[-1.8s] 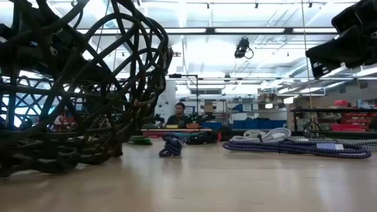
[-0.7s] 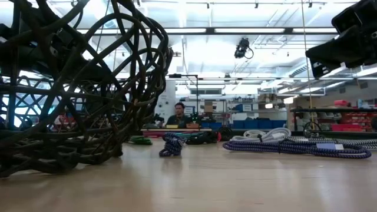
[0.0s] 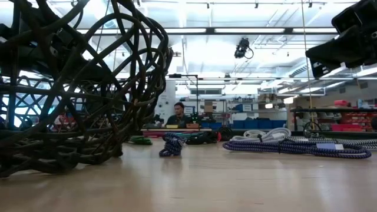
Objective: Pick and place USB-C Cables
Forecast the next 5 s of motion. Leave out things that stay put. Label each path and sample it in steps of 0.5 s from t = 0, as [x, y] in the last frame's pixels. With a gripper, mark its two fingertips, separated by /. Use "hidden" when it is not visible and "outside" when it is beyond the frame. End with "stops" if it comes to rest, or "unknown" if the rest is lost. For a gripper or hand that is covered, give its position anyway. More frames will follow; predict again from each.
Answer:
robot's left gripper: [115, 83]/[111, 80] [116, 84]/[113, 80] [121, 66]/[120, 58] [121, 58]/[120, 49] [116, 23]/[114, 14] outside outside outside outside outside outside
robot's right gripper: [307, 55]/[305, 57] [307, 55]/[305, 57] [305, 27]/[302, 29] outside outside outside outside [290, 4]/[292, 9] [286, 31]/[290, 35] [306, 30]/[309, 37] [297, 61]/[300, 64]

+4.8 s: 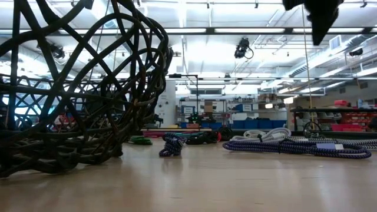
white coiled cable: [258, 135] [258, 135] [258, 135] [258, 135] [258, 135] [258, 135] [257, 134] [251, 117] [222, 35] hidden hidden
robot's right gripper: [314, 44]/[316, 47] [282, 81]/[287, 83] [279, 119]/[283, 119] [266, 122]/[272, 123] [265, 130]/[271, 131] [265, 134]/[271, 135] [269, 135]/[269, 135] [258, 120]/[258, 120] [223, 35]/[223, 35] outside outside

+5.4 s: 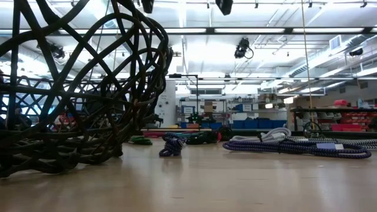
white coiled cable: hidden hidden hidden hidden hidden hidden [75, 22] [41, 43] [56, 113] [62, 130] [62, 130]
robot's left gripper: outside outside outside outside outside outside [112, 25]/[111, 21] [60, 67]/[60, 64] [72, 82]/[74, 65] [146, 70]/[153, 56] [185, 42]/[190, 26]
robot's right gripper: outside outside outside outside outside outside outside outside outside outside/[272, 13] [312, 39]/[312, 52]

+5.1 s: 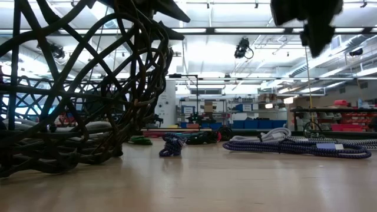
black-and-white braided cable: [335, 143] [335, 143] [334, 143] [334, 142] [333, 142] [279, 66] [247, 11] [228, 4] [214, 4] [207, 2] [202, 4]
robot's left gripper: [185, 42]/[190, 27] [185, 44]/[190, 29] [186, 40]/[192, 24] [187, 39]/[192, 24] [187, 40]/[192, 24] [188, 37]/[192, 21] outside outside [206, 2]/outside outside outside
robot's right gripper: [319, 49]/[319, 61] [353, 91]/[351, 98] [354, 119]/[353, 123] [368, 155]/[357, 153] [361, 152]/[357, 151] [310, 105]/[309, 105] outside outside outside outside outside

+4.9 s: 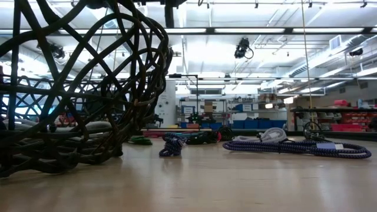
black-and-white braided cable: [201, 1] [171, 10] [110, 15] [29, 22] [38, 56] [50, 73] [60, 84] [60, 103] [53, 126] stops
robot's left gripper: outside [206, 4]/[206, 2] [131, 19]/[130, 16] [19, 31]/[18, 27] [55, 84]/[53, 82] [94, 82]/[93, 80] [101, 84]/[97, 69] [149, 34]/[148, 6] outside outside outside
robot's right gripper: outside outside outside outside outside outside outside outside [274, 2]/[275, 16] [274, 30]/[274, 37] [302, 63]/[306, 64]

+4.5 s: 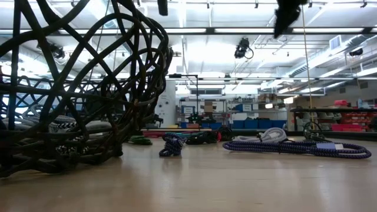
thin black cable: [313, 132] [313, 132] [313, 132] [313, 132] [313, 132] [313, 132] [313, 132] [302, 118] [259, 44] [233, 14] [222, 18]
robot's left gripper: outside outside outside outside outside outside outside outside outside outside [203, 4]/outside
robot's right gripper: [277, 34]/[278, 40] [303, 65]/[307, 67] [320, 106]/[325, 106] [312, 119]/[317, 120] [306, 117]/[312, 120] [308, 118]/[315, 123] [312, 127]/[318, 130] [315, 130]/[315, 131] [266, 63]/[267, 63] [243, 11]/[243, 11] [225, 31]/[225, 31]

